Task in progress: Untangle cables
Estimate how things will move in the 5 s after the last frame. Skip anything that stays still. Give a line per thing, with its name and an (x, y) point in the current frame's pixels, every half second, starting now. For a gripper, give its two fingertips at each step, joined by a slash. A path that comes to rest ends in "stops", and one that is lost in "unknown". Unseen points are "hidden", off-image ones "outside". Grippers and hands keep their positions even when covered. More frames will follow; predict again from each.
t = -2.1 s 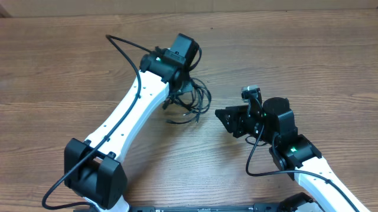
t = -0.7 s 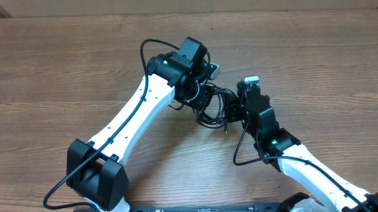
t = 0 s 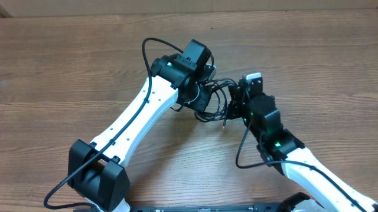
black cable with silver plugs: (214, 101) (214, 98) (206, 93) (220, 95) (229, 100) (234, 101) (221, 94) (209, 84) (210, 87) (219, 92) (213, 87)
black USB cable: (212, 103) (210, 98) (202, 92) (217, 92) (228, 97) (233, 100) (219, 93) (205, 84) (205, 88) (213, 95) (208, 91)
thin black cable: (219, 102) (224, 97) (218, 94) (227, 95) (234, 99) (237, 103) (239, 94) (243, 84) (241, 86) (246, 87) (242, 92)
robot's left gripper: (199, 104)/(199, 104) (192, 98)/(192, 98) (195, 86)/(195, 86) (211, 88)/(211, 88) (225, 97)/(225, 97) (231, 88)/(231, 89) (219, 81)/(219, 81) (199, 74)/(200, 74) (197, 76)/(197, 76) (211, 83)/(211, 83) (204, 77)/(205, 77)
robot's right gripper: (234, 85)/(234, 85) (269, 90)/(273, 91) (252, 96)/(267, 97) (237, 102)/(256, 101) (235, 107)/(254, 108) (243, 110)/(252, 111) (254, 103)/(254, 103) (262, 94)/(269, 93) (232, 105)/(248, 107) (213, 104)/(223, 108) (238, 114)/(238, 114)

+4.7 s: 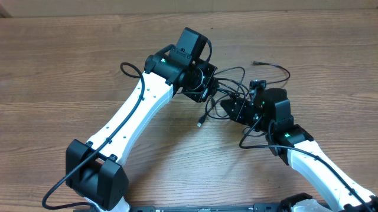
black cable with silver plugs: (223, 94) (207, 82) (195, 93) (188, 100) (188, 101) (188, 101) (193, 95) (202, 76) (204, 67) (203, 65) (206, 61)
black USB cable: (217, 97) (202, 87) (189, 99) (182, 105) (182, 105) (182, 105) (183, 105) (182, 102) (183, 98) (186, 97) (189, 96)
thin black cable: (248, 87) (237, 95) (237, 106) (236, 112) (235, 113) (235, 113) (235, 113) (235, 112) stops
robot's left gripper: (216, 87)/(217, 87) (192, 63)/(192, 63) (174, 72)/(197, 70) (171, 81)/(197, 70) (188, 117)/(194, 98) (187, 107)/(188, 94) (187, 97)/(187, 97) (202, 68)/(202, 68) (219, 56)/(219, 56) (237, 41)/(237, 41) (219, 42)/(219, 42)
robot's right gripper: (223, 103)/(224, 103) (251, 117)/(251, 117) (256, 114)/(256, 114) (249, 111)/(259, 119) (247, 116)/(263, 126) (247, 121)/(264, 130) (245, 121)/(263, 130) (227, 109)/(244, 116) (225, 100)/(240, 108) (227, 92)/(242, 100) (225, 100)/(241, 104)

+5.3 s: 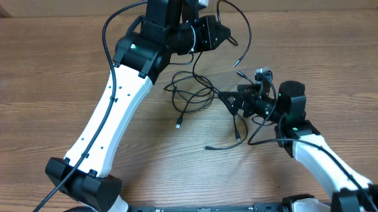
black cable with silver plugs: (216, 53) (221, 51) (224, 51) (226, 52) (226, 51) (207, 47) (209, 59) (211, 71) (212, 78) (215, 86) (214, 97)
black USB cable: (189, 95) (191, 94) (193, 94) (193, 94) (193, 94) (196, 97) (196, 99) (197, 101) stops
robot's left gripper: (229, 33)/(229, 32) (237, 11)/(237, 11) (241, 16)/(242, 16) (242, 17)/(242, 16) (239, 15)/(239, 15) (184, 17)/(184, 17) (177, 43)/(177, 43) (197, 71)/(197, 71) (203, 75)/(204, 75) (212, 86)/(213, 87) (211, 92)/(211, 92)
robot's right gripper: (221, 93)/(238, 87) (197, 89)/(214, 77) (200, 74)/(220, 65) (209, 71)/(214, 69) (210, 69)/(210, 69) (224, 58)/(224, 58) (227, 68)/(227, 68) (226, 78)/(226, 78) (224, 83)/(224, 83) (220, 86)/(220, 86) (220, 86)/(220, 86)

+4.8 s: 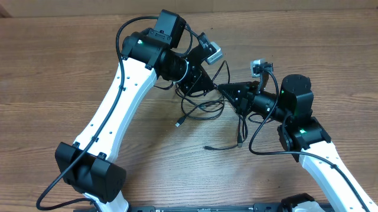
black cable with silver plugs: (216, 91) (210, 106) (176, 97) (145, 93) (128, 98) (129, 86) (120, 82) (110, 100) (108, 121) stops
black USB cable: (198, 103) (196, 105) (194, 103) (192, 102) (186, 100) (174, 98) (169, 97) stops
thin black cable: (229, 115) (227, 115) (224, 114) (220, 112) (217, 109) stops
robot's left gripper: (213, 87)/(213, 87) (205, 104)/(205, 104) (170, 91)/(170, 91) (121, 80)/(121, 80) (95, 83)/(95, 83) (88, 56)/(88, 56) (105, 34)/(105, 34) (79, 76)/(81, 75) (88, 96)/(112, 76) (127, 117)/(154, 102) (120, 145)/(142, 122)
robot's right gripper: (220, 86)/(220, 86) (210, 88)/(210, 88) (192, 89)/(192, 89) (146, 96)/(146, 95) (135, 114)/(135, 114) (136, 115)/(136, 115) (137, 117)/(138, 116) (134, 121)/(143, 114) (162, 91)/(185, 83) (224, 84)/(253, 86) (233, 89)/(262, 93)

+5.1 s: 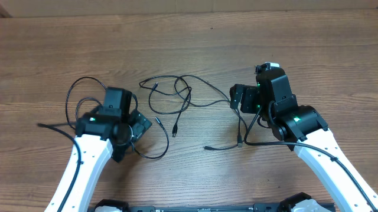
black cable with silver plugs: (108, 121) (108, 121) (92, 101) (51, 83) (40, 69) (39, 75) (36, 75) stops
robot's left gripper: (123, 151)/(144, 127) (136, 156)/(139, 151) (94, 110)/(94, 109) (47, 91)/(47, 90) (37, 65)/(38, 64) (49, 85)/(49, 85) (36, 81)/(44, 55) (50, 103)/(57, 77) (69, 92)/(69, 91) (56, 81)/(56, 81) (44, 57)/(55, 35)

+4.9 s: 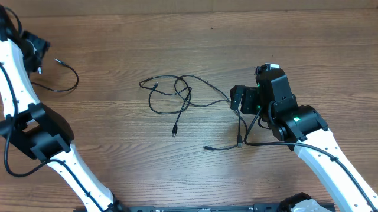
black USB cable: (169, 97) (169, 97) (169, 97) (169, 97) (169, 97) (169, 97) (169, 97) (169, 97) (169, 97) (171, 95) (181, 82)
robot's left gripper: (41, 62)/(50, 45) (60, 51)/(76, 26) (93, 42)/(131, 20) (113, 35)/(146, 13) (139, 49)/(165, 35) (131, 83)/(153, 67) (149, 77)/(172, 60) (144, 74)/(165, 52) (151, 96)/(169, 73) (166, 101)/(171, 94) (189, 63)/(189, 63)

